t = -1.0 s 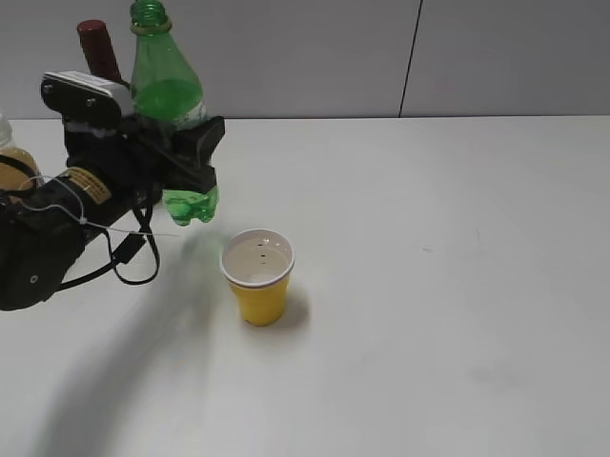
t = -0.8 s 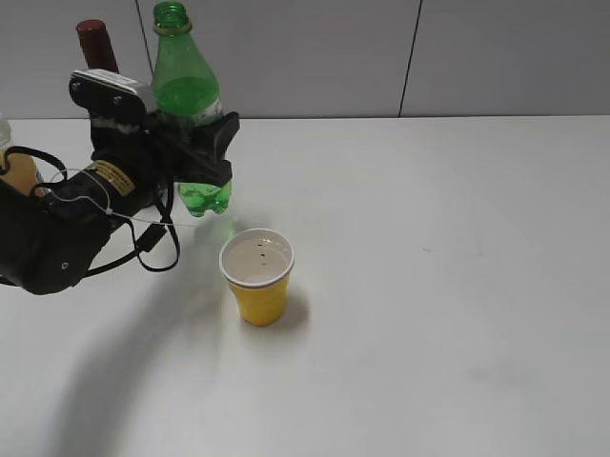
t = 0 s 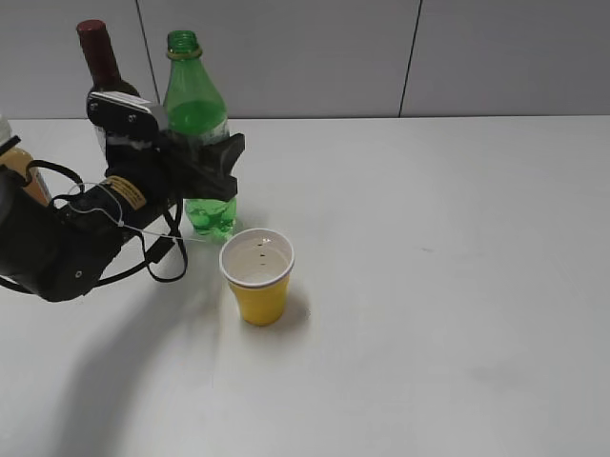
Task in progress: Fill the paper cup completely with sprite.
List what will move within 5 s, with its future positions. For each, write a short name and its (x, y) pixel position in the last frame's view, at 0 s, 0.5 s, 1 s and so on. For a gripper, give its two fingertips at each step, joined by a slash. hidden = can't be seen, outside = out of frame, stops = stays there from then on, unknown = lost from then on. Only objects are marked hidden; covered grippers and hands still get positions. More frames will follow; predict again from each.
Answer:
green Sprite bottle: (200, 140) (203, 151) stops
robot's left gripper: (206, 132)/(239, 143) (207, 143)/(244, 156) (193, 143)/(241, 159) (180, 96)/(231, 113) (147, 16)/(206, 35) outside/(113, 2) outside outside outside stops

